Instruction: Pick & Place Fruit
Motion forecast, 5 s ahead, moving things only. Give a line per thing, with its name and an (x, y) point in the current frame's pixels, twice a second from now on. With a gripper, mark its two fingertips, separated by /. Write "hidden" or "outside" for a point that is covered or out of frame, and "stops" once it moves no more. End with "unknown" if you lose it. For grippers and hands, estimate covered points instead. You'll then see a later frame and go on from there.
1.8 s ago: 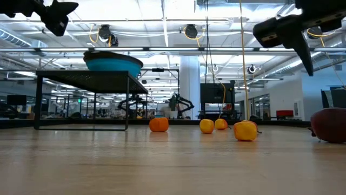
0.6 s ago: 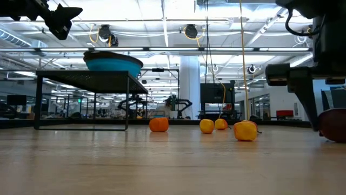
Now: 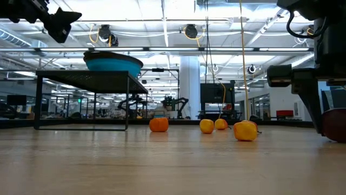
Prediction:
dark red fruit: (342, 125) (296, 89) (216, 10) hidden hidden hidden (190, 1) hidden hidden hidden hidden
robot's left gripper: (80, 16)/outside (80, 17)/outside (80, 16)/outside (80, 17)/outside (80, 17)/outside (81, 15)/outside outside outside outside outside outside
robot's right gripper: outside/(322, 134) (306, 102)/(274, 95) (214, 2)/(206, 20) outside outside outside/(186, 1) outside/(185, 5) outside outside stops

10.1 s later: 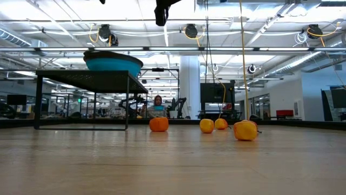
dark red fruit: hidden (187, 2) (151, 16) (130, 37) (119, 50) hidden hidden hidden hidden hidden hidden
robot's left gripper: outside (194, 4)/outside (155, 26)/(162, 14) (131, 43)/(141, 37) (115, 57)/(125, 54) (109, 61)/(119, 59) (110, 60)/(119, 60) (109, 58)/(122, 57) (128, 20)/(136, 12) outside outside
robot's right gripper: outside outside (204, 3)/(206, 11) (210, 17)/(210, 20) (226, 3)/(226, 3) (226, 5)/(226, 5) (226, 6)/(226, 6) (226, 5)/(226, 5) (231, 17)/(231, 17) (235, 30)/(235, 30) (228, 63)/(227, 63)

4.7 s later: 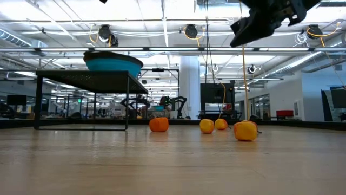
small yellow-red apple: (221, 124) (221, 124) (221, 124) (221, 124) (221, 124) (222, 122) (210, 64) hidden hidden hidden hidden
robot's left gripper: outside outside outside outside outside outside outside (101, 7)/(101, 4) (107, 2)/outside outside outside
robot's right gripper: (231, 45)/(231, 45) (227, 76)/(224, 75) (221, 103)/(213, 100) (223, 124)/(213, 119) (225, 132)/(217, 128) (222, 127)/(218, 125) (207, 62)/(206, 65) outside outside outside outside

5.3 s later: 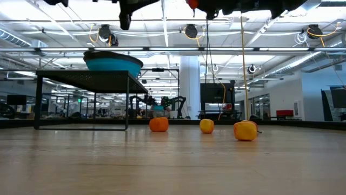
small yellow-red apple: (193, 2) (197, 11) (200, 17) (201, 19) (201, 19) (201, 15) (201, 16) (201, 17) (201, 19) (198, 20) (183, 17)
robot's left gripper: outside (183, 2)/outside (189, 16)/outside (193, 23)/(201, 3) (192, 28)/(201, 5) (191, 29)/(200, 7) (195, 29)/(205, 5) (201, 33)/(213, 11) (205, 26)/(210, 16) (206, 26)/(210, 17) (188, 21)/(192, 14)
robot's right gripper: outside (189, 13)/(189, 12) (197, 23)/(197, 19) (198, 25)/(198, 21) (199, 26)/(198, 22) (197, 18)/(197, 15) (197, 20)/(197, 16) (197, 22)/(197, 18) (198, 23)/(197, 19) (199, 28)/(199, 23) (209, 36)/(211, 29)

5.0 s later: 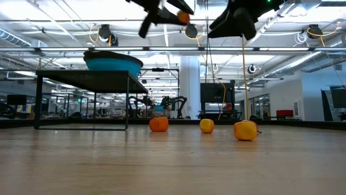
small yellow-red apple: (183, 17) (142, 27) (110, 50) hidden hidden hidden hidden hidden hidden hidden hidden
robot's left gripper: (188, 21)/(192, 14) (143, 21)/(147, 18) (112, 53)/(117, 52) (100, 62)/(106, 62) (100, 67)/(105, 67) (98, 68)/(106, 68) (101, 41)/(110, 37) (119, 13)/(122, 8) outside outside outside
robot's right gripper: (209, 36)/(211, 29) (219, 42)/(220, 41) (222, 36)/(222, 36) (223, 38)/(223, 38) (223, 38)/(223, 38) (223, 38)/(223, 38) (221, 37)/(221, 37) (245, 51)/(245, 51) (250, 68)/(249, 68) (249, 71)/(243, 72) (249, 96)/(238, 95)

